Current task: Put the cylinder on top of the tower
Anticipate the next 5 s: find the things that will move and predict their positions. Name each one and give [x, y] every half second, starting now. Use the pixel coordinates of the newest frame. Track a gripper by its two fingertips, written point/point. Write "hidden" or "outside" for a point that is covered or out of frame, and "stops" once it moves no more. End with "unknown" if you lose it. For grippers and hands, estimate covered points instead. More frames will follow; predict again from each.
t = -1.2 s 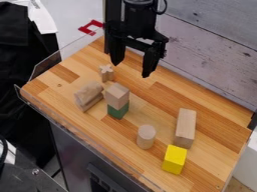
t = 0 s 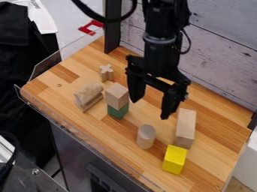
wooden cylinder: [146, 137] [146, 137] [146, 137] [146, 137] [145, 136] [151, 115] [150, 83] [131, 67] [118, 65] [114, 73] [117, 80]
black robot gripper: [135, 102]/[164, 119] [136, 112]/[164, 129] [134, 121]/[162, 138] [130, 129]/[157, 145] [131, 133]/[153, 147] [140, 116]/[159, 127] [139, 85]/[158, 95] [120, 70]/[138, 78] [107, 68]/[125, 76] [102, 76]/[121, 83] [106, 83]/[124, 90]

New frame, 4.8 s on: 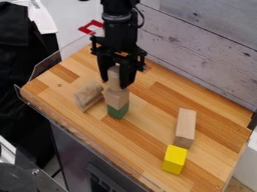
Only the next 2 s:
wooden cylinder: [116, 78] [118, 82] stops
black robot gripper: [105, 81]/[123, 88] [107, 84]/[125, 92] [105, 76]/[126, 84] [102, 55]/[131, 64] [109, 47]/[137, 54]

